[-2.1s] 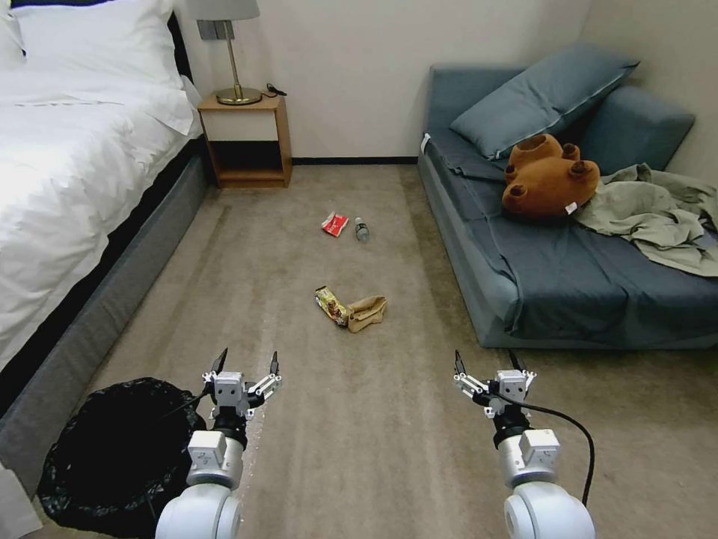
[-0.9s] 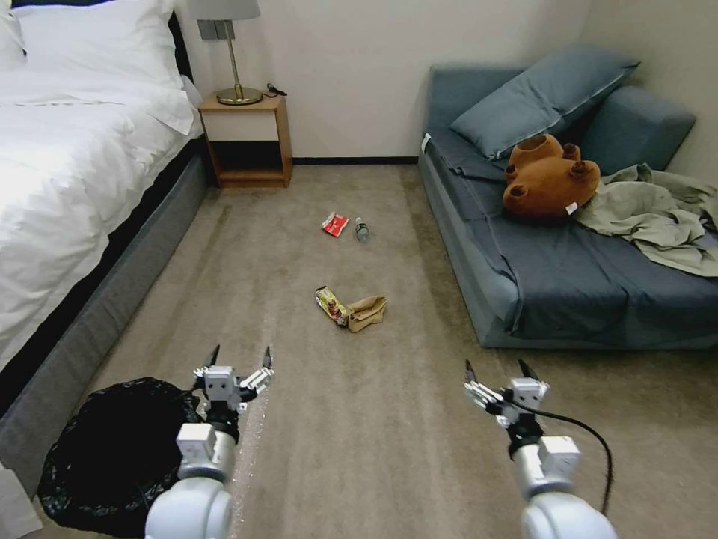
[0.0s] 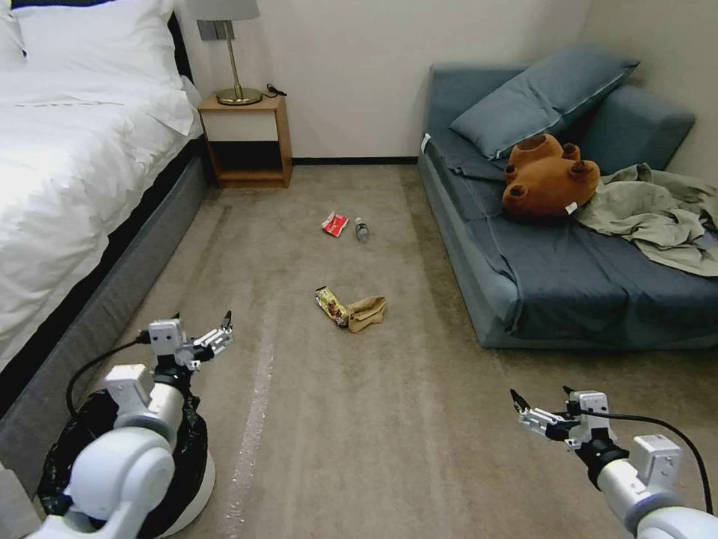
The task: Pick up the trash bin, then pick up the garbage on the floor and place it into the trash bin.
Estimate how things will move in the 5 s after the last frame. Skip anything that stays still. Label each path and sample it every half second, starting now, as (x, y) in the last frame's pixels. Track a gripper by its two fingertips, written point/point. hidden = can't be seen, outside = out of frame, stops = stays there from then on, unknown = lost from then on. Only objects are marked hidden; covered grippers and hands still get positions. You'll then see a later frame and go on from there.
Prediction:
trash bin with black liner: (127, 460) (127, 460) (127, 460) (127, 460) (127, 460) (127, 460) (131, 456) (138, 449) (144, 442) (141, 426) (136, 409)
robot's left gripper: (177, 321)/(230, 317) (149, 316)/(204, 313) (113, 319)/(172, 322) (9, 369)/(84, 376) (18, 412)/(88, 418) (36, 409)/(100, 414) (57, 411)/(115, 417) (61, 423)/(109, 429) (80, 426)/(102, 429) (85, 417)/(105, 420) (88, 386)/(93, 386)
robot's right gripper: (565, 388)/(512, 391) (562, 384)/(511, 386) (564, 384)/(514, 386) (561, 380)/(512, 383) (556, 373)/(509, 377) (544, 375)/(498, 379) (549, 380)/(502, 383) (549, 383)/(502, 386) stops

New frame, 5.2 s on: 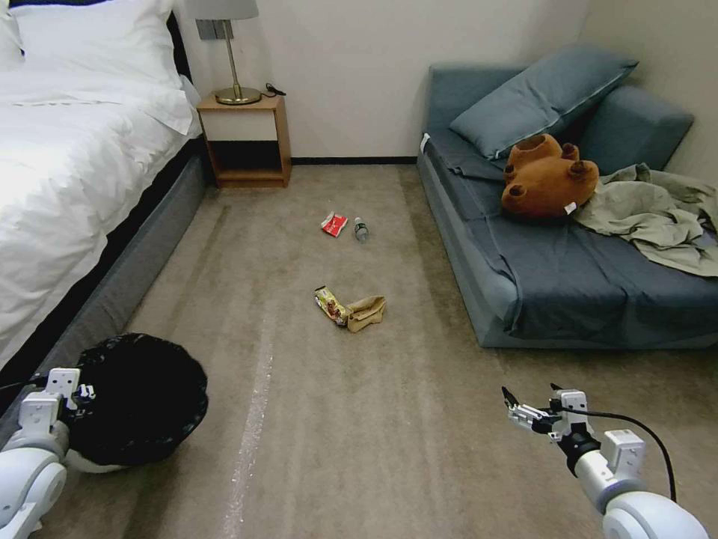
trash bin with black liner: (133, 402) (131, 368) (131, 345) (132, 339) (133, 337) (134, 338) stops
crumpled brown paper bag: (366, 313) (366, 313) (366, 313) (366, 313) (366, 314) (366, 318) (366, 328) (367, 340) (368, 357) (368, 374) (368, 395)
yellow snack wrapper: (332, 305) (332, 305) (332, 305) (332, 305) (332, 306) (332, 311) (331, 321) (331, 332) (330, 347) (329, 363) (327, 383)
robot's left gripper: (80, 378)/(84, 378) (78, 346)/(82, 346) (72, 318)/(75, 319) (72, 317)/(76, 317) (76, 314)/(80, 314) (76, 315)/(79, 315) (80, 316)/(84, 317) (79, 317)/(82, 318) (75, 318)/(79, 318) stops
robot's right gripper: (552, 385)/(504, 388) (540, 365)/(492, 371) (510, 350)/(467, 364) (503, 350)/(461, 364) (500, 358)/(459, 370) (499, 358)/(458, 370) (497, 359)/(457, 371) (494, 357)/(454, 370) (486, 350)/(446, 364) (481, 350)/(441, 364) (476, 351)/(437, 365)

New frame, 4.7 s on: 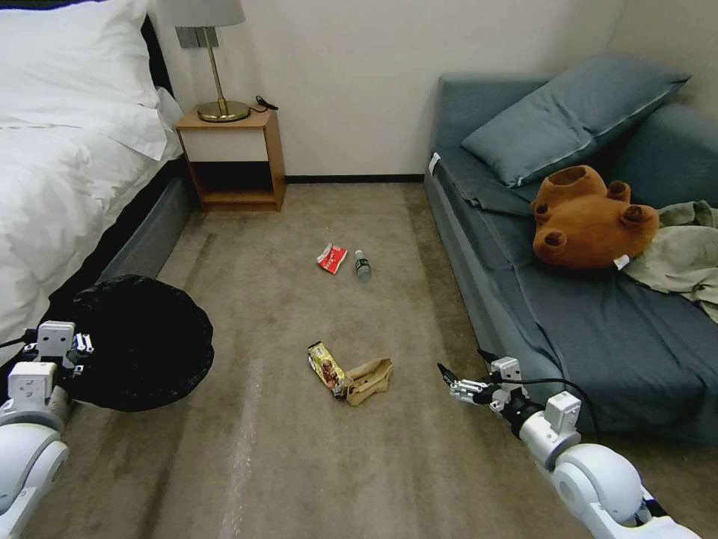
trash bin with black liner: (133, 342) (132, 343) (133, 346) (137, 352) (144, 367) (154, 370) (158, 376) (149, 382) (153, 383) (161, 383) (187, 371)
crumpled brown paper bag: (368, 381) (369, 405) (369, 430) (369, 452) (370, 459) (370, 459) (370, 460) (364, 465) (372, 448) (384, 427) (357, 369)
yellow snack wrapper: (329, 369) (326, 392) (324, 415) (323, 436) (323, 444) (323, 444) (323, 444) (322, 443) (314, 442) (304, 441) (300, 440)
robot's left gripper: (75, 320)/(79, 320) (73, 322)/(77, 322) (74, 324)/(78, 324) (78, 331)/(81, 331) (83, 347)/(87, 347) (94, 351)/(97, 351) (96, 356)/(99, 356) (87, 361)/(90, 361) (80, 364)/(84, 364) (91, 364)/(94, 364) (148, 344)/(151, 344)
robot's right gripper: (479, 350)/(440, 364) (472, 352)/(434, 366) (467, 355)/(430, 369) (459, 357)/(423, 373) (421, 349)/(396, 381) (394, 391)/(385, 431) (376, 415)/(368, 457) (367, 435)/(360, 473) (356, 442)/(353, 457) (376, 426)/(376, 426) (390, 320)/(390, 320)

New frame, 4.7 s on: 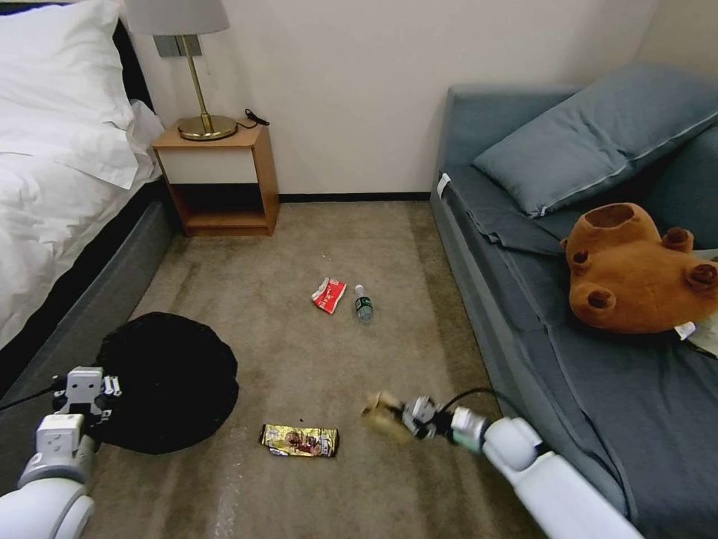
trash bin with black liner: (164, 383) (202, 363) (231, 345) (235, 335) (220, 337) (198, 344) (171, 345) (146, 342) stops
crumpled brown paper bag: (389, 418) (335, 336) (272, 284) (235, 302) (226, 330) (215, 350) (192, 360) (166, 358) stops
robot's left gripper: (108, 360)/(111, 360) (168, 342)/(171, 342) (180, 327)/(183, 327) (182, 317)/(185, 317) (172, 321)/(175, 321) (140, 330)/(143, 330) (112, 328)/(115, 328) (80, 318)/(84, 318) (74, 317)/(77, 317) (80, 320)/(83, 320) (84, 321)/(87, 321)
robot's right gripper: (390, 401)/(390, 401) (366, 272)/(366, 272) (258, 273)/(258, 274) (233, 297)/(233, 297) (232, 301)/(216, 318) (265, 295)/(237, 328) (303, 313)/(277, 347) (304, 383)/(286, 423) (321, 409)/(312, 450) (326, 413)/(317, 453) (330, 420)/(321, 459)

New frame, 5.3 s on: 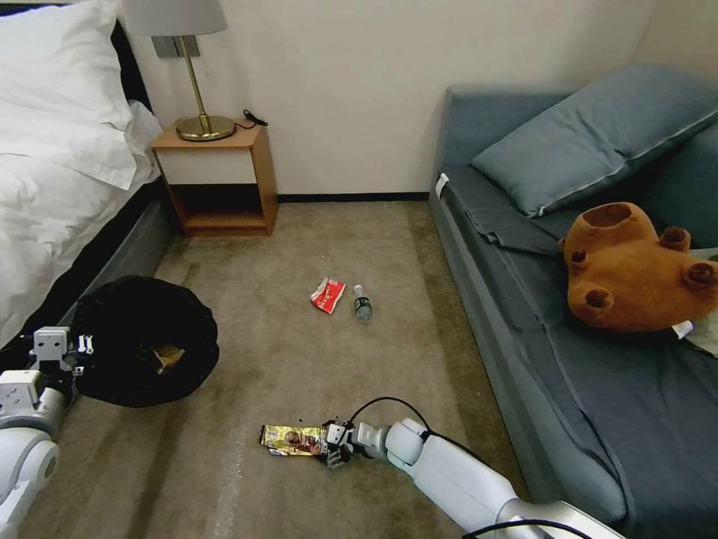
trash bin with black liner: (146, 341) (145, 342) (153, 342) (162, 342) (175, 338) (193, 333) (207, 332) (208, 332) (205, 332) (189, 330) (165, 327)
crumpled brown paper bag: (167, 357) (166, 358) (174, 357) (182, 356) (195, 353) (213, 348) (225, 345) (226, 346) (224, 345) (211, 342) (189, 340)
yellow snack wrapper: (298, 440) (292, 442) (297, 401) (303, 359) (302, 302) (266, 258) (191, 270) (185, 293) (208, 341) (198, 345) (174, 342)
robot's left gripper: (84, 322)/(87, 322) (84, 323)/(87, 323) (81, 322)/(85, 322) (95, 322)/(98, 323) (119, 319)/(122, 319) (138, 317)/(141, 317) (153, 317)/(155, 316) (155, 317)/(158, 317) (153, 320)/(156, 320) (123, 316)/(126, 316) (103, 313)/(106, 312)
robot's right gripper: (328, 426)/(320, 457) (326, 438)/(322, 453) (330, 434)/(330, 434) (330, 390)/(330, 390) (344, 298)/(344, 298) (285, 266)/(285, 266) (208, 310)/(208, 310) (206, 324)/(206, 324) (219, 324)/(206, 334) (292, 283)/(258, 303) (370, 299)/(334, 313)

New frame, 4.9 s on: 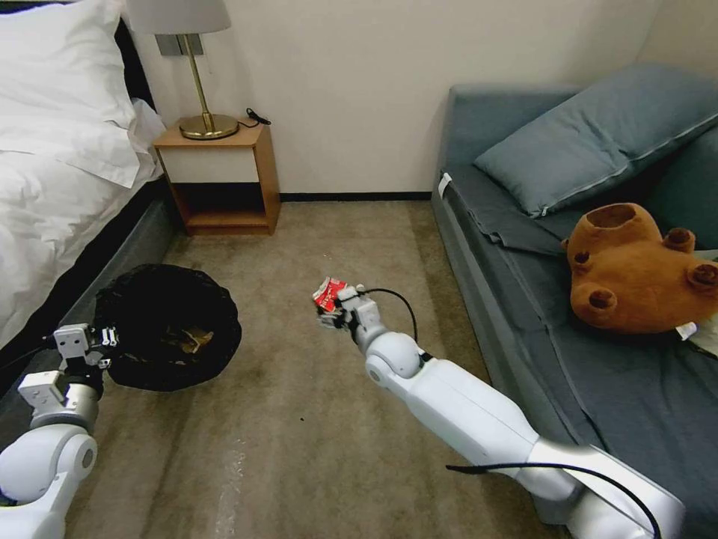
trash bin with black liner: (167, 328) (160, 326) (161, 333) (163, 339) (164, 342) (165, 345) (166, 349) (167, 353) (167, 356) stops
crumpled brown paper bag: (191, 340) (183, 339) (183, 344) (186, 350) (188, 353) (188, 355) (188, 358) (189, 362) (189, 366) stops
yellow snack wrapper: (176, 342) (167, 340) (168, 345) (172, 351) (174, 354) (174, 356) (174, 359) (175, 364) (176, 368) stops
robot's left gripper: (107, 314)/(110, 314) (99, 312)/(101, 311) (101, 320)/(104, 320) (103, 326)/(106, 325) (105, 330)/(108, 329) (106, 332)/(109, 332) (107, 336)/(110, 336) (108, 341)/(111, 341) (110, 341)/(113, 341) (111, 342)/(114, 342) (110, 347)/(113, 347)
robot's right gripper: (357, 293)/(321, 308) (388, 313)/(353, 325) (390, 325)/(355, 337) (389, 328)/(354, 340) (387, 330)/(353, 342) (385, 332)/(351, 344) (378, 333)/(344, 347) (371, 342)/(338, 358) (354, 350)/(322, 366) (361, 360)/(330, 379) (377, 395)/(346, 416)

